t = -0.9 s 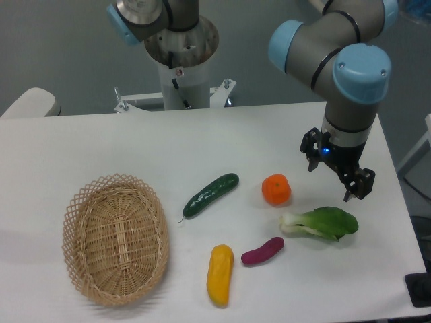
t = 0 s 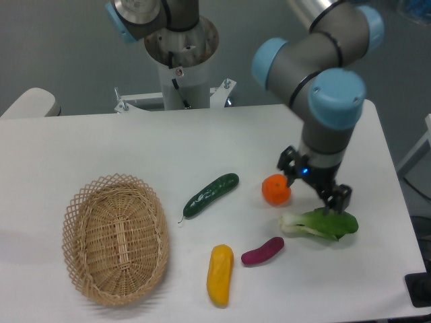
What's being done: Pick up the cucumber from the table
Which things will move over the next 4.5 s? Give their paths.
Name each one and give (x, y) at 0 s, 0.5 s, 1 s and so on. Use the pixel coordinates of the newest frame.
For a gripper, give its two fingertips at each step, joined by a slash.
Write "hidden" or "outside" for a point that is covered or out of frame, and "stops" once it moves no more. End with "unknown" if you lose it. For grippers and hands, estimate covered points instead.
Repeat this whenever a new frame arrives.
dark green cucumber: (210, 195) (210, 195) (210, 195) (210, 195) (210, 195) (210, 195) (213, 196) (233, 194) (284, 186) (329, 179)
gripper: (327, 209)/(293, 183) (287, 233)/(249, 218) (262, 222)/(227, 210) (227, 198)/(200, 178) (218, 196)/(198, 171) (217, 203)/(196, 178) (214, 199)/(203, 186) (221, 200)/(220, 198) (273, 200)/(271, 198) (332, 177)/(330, 175)

